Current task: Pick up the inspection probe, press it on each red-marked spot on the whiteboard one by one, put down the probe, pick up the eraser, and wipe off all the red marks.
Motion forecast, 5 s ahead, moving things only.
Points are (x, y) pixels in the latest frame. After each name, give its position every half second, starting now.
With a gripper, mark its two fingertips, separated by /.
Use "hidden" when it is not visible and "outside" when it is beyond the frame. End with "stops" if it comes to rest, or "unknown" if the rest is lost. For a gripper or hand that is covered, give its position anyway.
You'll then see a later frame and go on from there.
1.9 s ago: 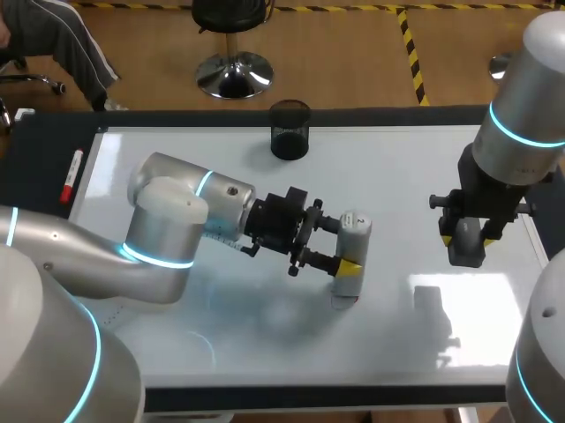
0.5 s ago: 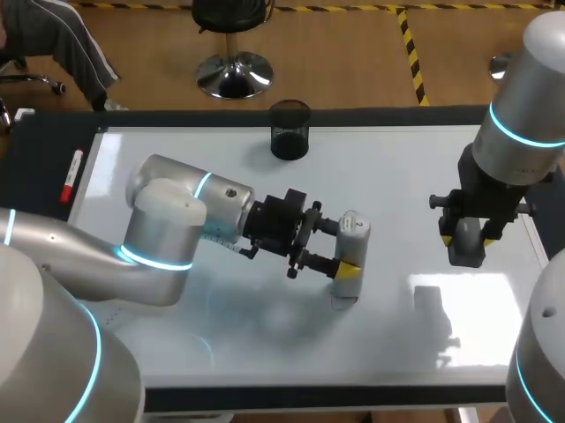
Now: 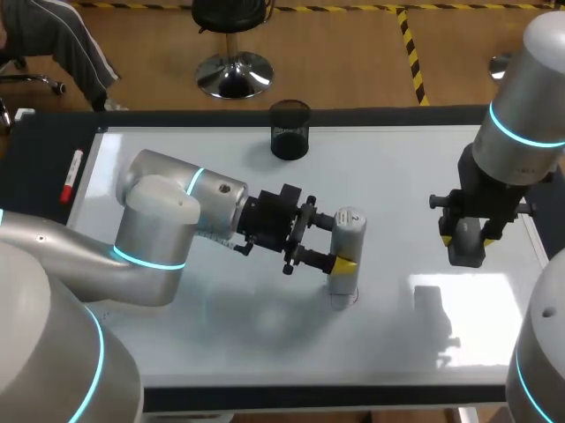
white cylindrical inspection probe: (347, 251) (351, 233) (353, 231) (342, 228) (304, 234) (267, 239) (239, 242) (220, 241) (208, 242) stops
dark grey whiteboard eraser: (466, 241) (466, 241) (466, 241) (466, 241) (466, 241) (466, 241) (466, 241) (466, 241) (465, 243) (461, 248) (458, 253)
robot's left gripper: (364, 239)/(358, 264) (369, 221)/(363, 246) (373, 221)/(367, 246) (361, 217)/(354, 242) (323, 220)/(317, 246) (283, 225)/(277, 252) (258, 228)/(251, 255) (237, 227)/(230, 254) (222, 229)/(215, 256) stops

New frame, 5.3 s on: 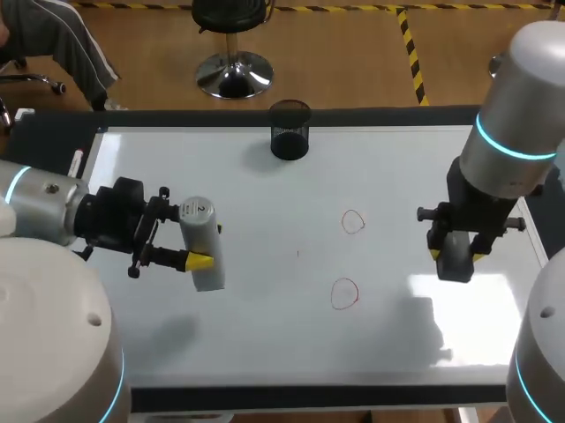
dark grey whiteboard eraser: (456, 256) (430, 267) (404, 279) (375, 285) (349, 285) (332, 295) (324, 300) (319, 304) (314, 308) (337, 300) (367, 295)
robot's right gripper: (437, 256)/(464, 259) (421, 278)/(449, 281) (389, 288)/(417, 290) (358, 285)/(385, 286) (333, 285)/(360, 286) (317, 293)/(343, 295) (304, 303)/(329, 305) (291, 308)/(317, 308) (300, 308)/(326, 308) (324, 303)/(349, 303) (354, 298)/(380, 299)

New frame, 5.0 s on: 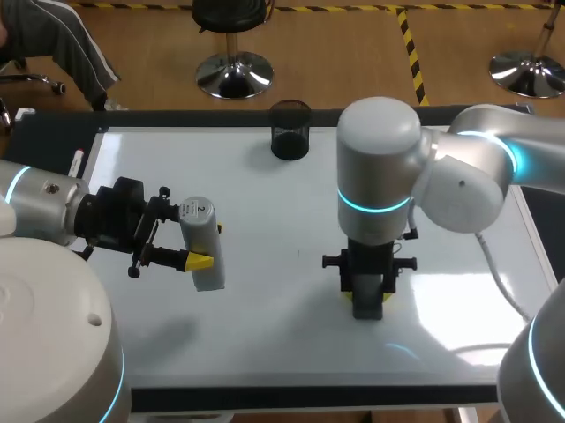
dark grey whiteboard eraser: (367, 295) (369, 297) (341, 294) (329, 294) (344, 292) (370, 289) (395, 286) (421, 277) (446, 267) (456, 262) (458, 262)
robot's right gripper: (354, 298)/(380, 299) (355, 298)/(380, 298) (327, 295)/(353, 295) (311, 298)/(336, 297) (325, 297)/(350, 296) (354, 295)/(379, 295) (380, 289)/(405, 290) (405, 276)/(430, 275) (426, 271)/(451, 268) (438, 266)/(464, 264) (438, 266)/(464, 264)

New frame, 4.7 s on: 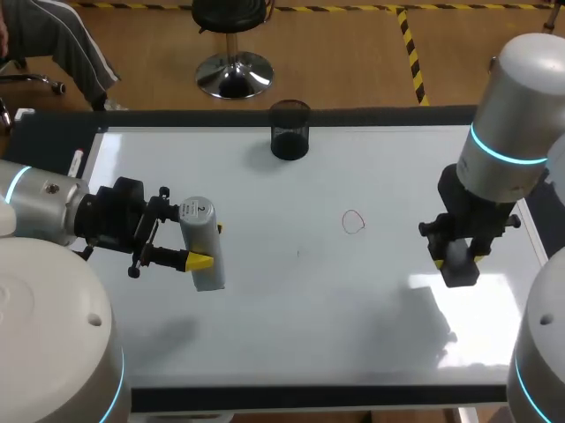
white cylindrical inspection probe: (202, 244) (204, 242) (225, 230) (247, 217) (272, 201) (291, 189) (307, 183) (324, 178) (342, 177) (356, 177) (358, 180)
robot's left gripper: (222, 229)/(214, 257) (223, 228)/(216, 256) (240, 217)/(232, 245) (266, 204)/(258, 229) (291, 188)/(284, 212) (308, 177)/(301, 200) (324, 171)/(318, 193) (339, 165)/(334, 188) (359, 167)/(353, 189) (373, 165)/(367, 186) (375, 170)/(367, 190)

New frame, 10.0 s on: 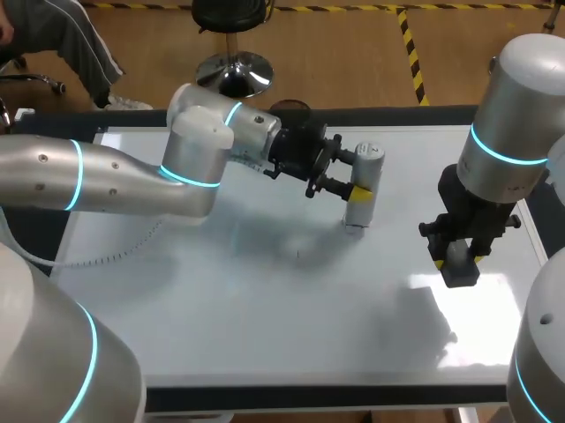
white cylindrical inspection probe: (364, 184) (363, 178) (363, 172) (349, 165) (336, 161) (323, 159) (305, 159) (287, 164) (269, 171) (253, 178) (245, 183)
robot's left gripper: (382, 174)/(374, 193) (389, 162)/(380, 181) (381, 161)/(373, 181) (367, 154)/(359, 175) (354, 151)/(346, 172) (341, 149)/(333, 170) (323, 149)/(314, 170) (301, 153)/(293, 174) (282, 159)/(274, 181) (269, 166)/(261, 188) (261, 171)/(253, 194)

